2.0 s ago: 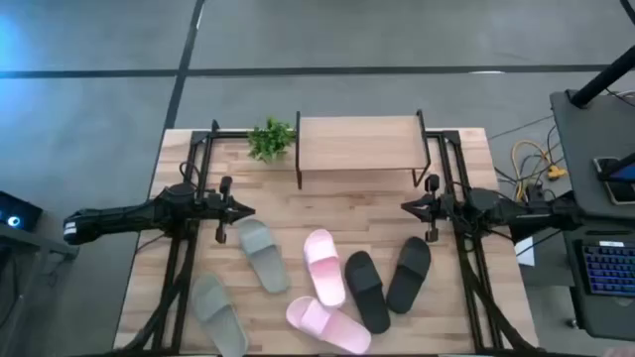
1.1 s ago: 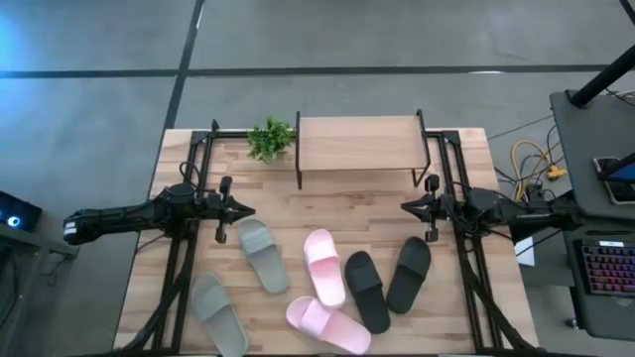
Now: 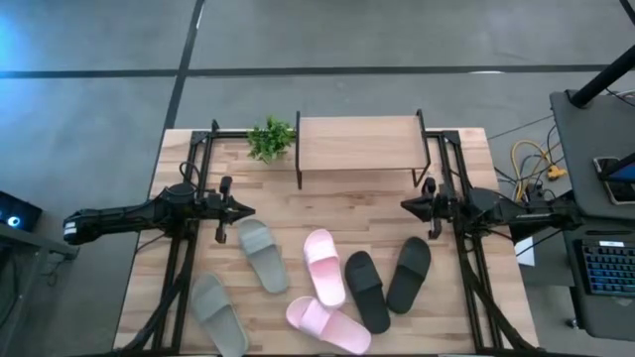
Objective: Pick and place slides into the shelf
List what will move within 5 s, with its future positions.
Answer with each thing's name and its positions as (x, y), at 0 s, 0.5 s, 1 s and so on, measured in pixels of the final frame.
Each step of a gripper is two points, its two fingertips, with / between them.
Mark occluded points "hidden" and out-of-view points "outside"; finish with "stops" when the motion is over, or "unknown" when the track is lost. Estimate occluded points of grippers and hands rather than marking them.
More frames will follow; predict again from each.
robot's left gripper: (256, 213)/(256, 213) (256, 212)/(256, 213) (254, 203)/(254, 203) (252, 195)/(251, 195) (253, 195)/(253, 195) (256, 197)/(256, 197) (253, 187)/(253, 187) (258, 198)/(258, 198) (252, 216)/(252, 216) (222, 263)/(222, 263) (217, 311)/(217, 311)
robot's right gripper: (401, 204)/(401, 204) (418, 180)/(418, 180) (398, 175)/(398, 175) (390, 175)/(390, 175) (414, 203)/(417, 202) (414, 211)/(422, 206) (399, 213)/(406, 207) (398, 213)/(405, 207) (398, 212)/(405, 206) (397, 213)/(404, 207) (393, 216)/(400, 209)

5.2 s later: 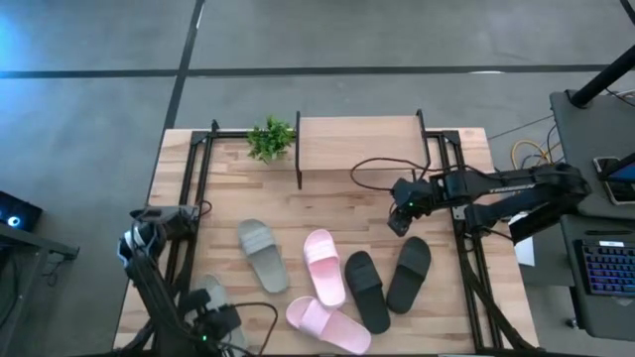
gray slide: (219, 315) (219, 315) (219, 315) (218, 313) (217, 311) (219, 305) (238, 287) (260, 236) (296, 177) (316, 148) (317, 138)
robot's left gripper: (217, 320)/(217, 320) (215, 336)/(218, 340) (209, 313)/(216, 322) (208, 310)/(215, 319) (204, 301)/(211, 310) (200, 293)/(204, 297) (218, 287)/(218, 287) (256, 214)/(256, 214) (295, 158)/(295, 158) (305, 122)/(305, 122) (313, 110)/(313, 110)
robot's right gripper: (390, 218)/(396, 210) (383, 221)/(388, 212) (381, 216)/(387, 206) (381, 212)/(387, 202) (382, 211)/(387, 201) (381, 211)/(387, 201) (377, 211)/(383, 202) (356, 191)/(362, 181) (377, 156)/(385, 146) (391, 149)/(400, 139) (389, 153)/(398, 145)

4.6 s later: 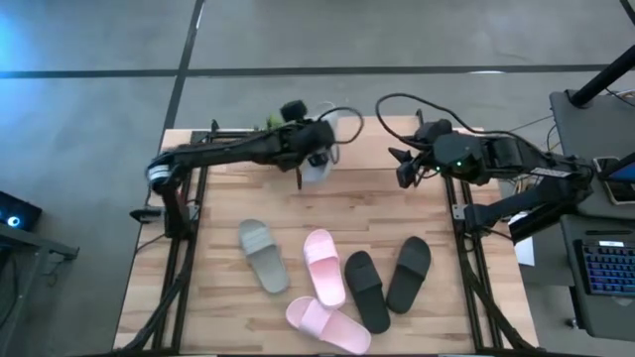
robot's left gripper: (312, 120)/(312, 120) (312, 111)/(312, 111) (314, 118)/(314, 119) (312, 115)/(313, 121) (313, 117)/(314, 123) (312, 121)/(314, 127) (314, 129)/(315, 135) (293, 148)/(295, 155) (266, 213)/(268, 218) (257, 249)/(259, 259) (254, 247)/(259, 258)
robot's right gripper: (390, 150)/(399, 140) (389, 153)/(398, 145) (389, 151)/(399, 144) (392, 153)/(402, 145) (391, 154)/(401, 146) (391, 155)/(401, 147) (391, 157)/(400, 149) (387, 168)/(396, 160) (363, 183)/(372, 175) stops

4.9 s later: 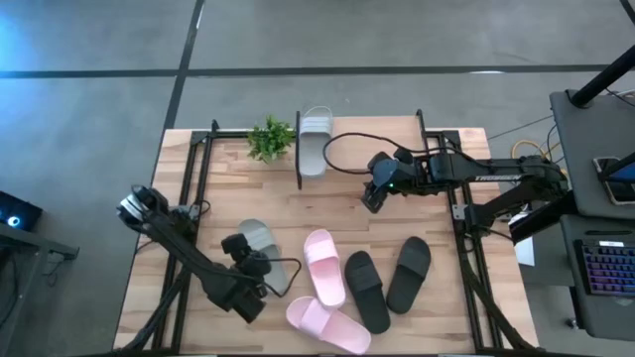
gray slide: (263, 256) (260, 252) (261, 242) (268, 225) (311, 161) (345, 128) (353, 126) (349, 131) (347, 135) stops
robot's left gripper: (256, 251)/(261, 262) (249, 238)/(255, 247) (245, 230)/(247, 232) (259, 213)/(259, 213) (295, 139)/(295, 139) (336, 110)/(336, 110) (346, 105)/(346, 105) (339, 113)/(340, 115) (339, 114)/(342, 126) (317, 129)/(322, 141) (295, 185)/(297, 199)
robot's right gripper: (365, 184)/(373, 175) (367, 185)/(375, 175) (367, 185)/(375, 175) (368, 181)/(376, 172) (388, 151)/(398, 144) (404, 140)/(414, 135) (409, 145)/(419, 140) (409, 146)/(420, 141) (409, 146)/(420, 141) (407, 154)/(418, 148) (400, 185)/(409, 177)

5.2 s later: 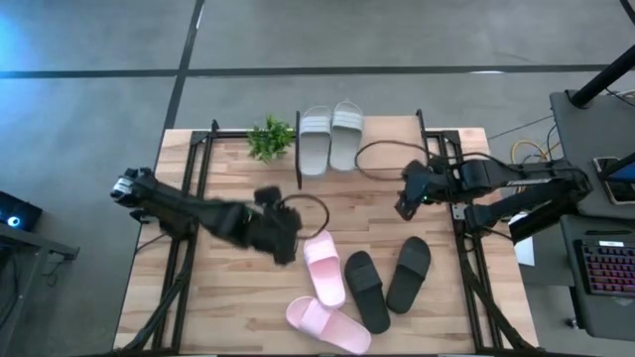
pink slide: (324, 268) (324, 268) (324, 268) (324, 268) (321, 243) (320, 219) (323, 204) (324, 200) (326, 195) (326, 192) (326, 189)
robot's left gripper: (294, 213)/(298, 226) (281, 263)/(287, 276) (262, 287)/(268, 299) (247, 296)/(253, 308) (245, 293)/(251, 305) stops
robot's right gripper: (397, 195)/(405, 185) (370, 238)/(371, 225) (339, 262)/(340, 249) (325, 264)/(325, 251) (322, 238)/(322, 235) (325, 195)/(325, 194) (324, 198)/(329, 190) (325, 248)/(330, 240) (318, 240)/(319, 240) (325, 219)/(325, 219) (334, 221)/(334, 221)

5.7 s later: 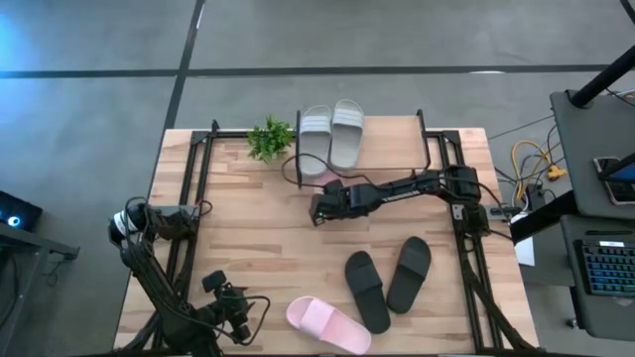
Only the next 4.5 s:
pink slide: (325, 184) (325, 183) (321, 179) (321, 179) (321, 179) (320, 179) (320, 179) (317, 177) stops
robot's right gripper: (331, 209)/(331, 209) (338, 202)/(338, 202) (325, 200)/(325, 200) (346, 199)/(346, 199) (342, 200)/(342, 200) (328, 198)/(328, 198) (342, 210)/(342, 210) (330, 201)/(330, 201) (323, 193)/(323, 193) (321, 201)/(321, 201)

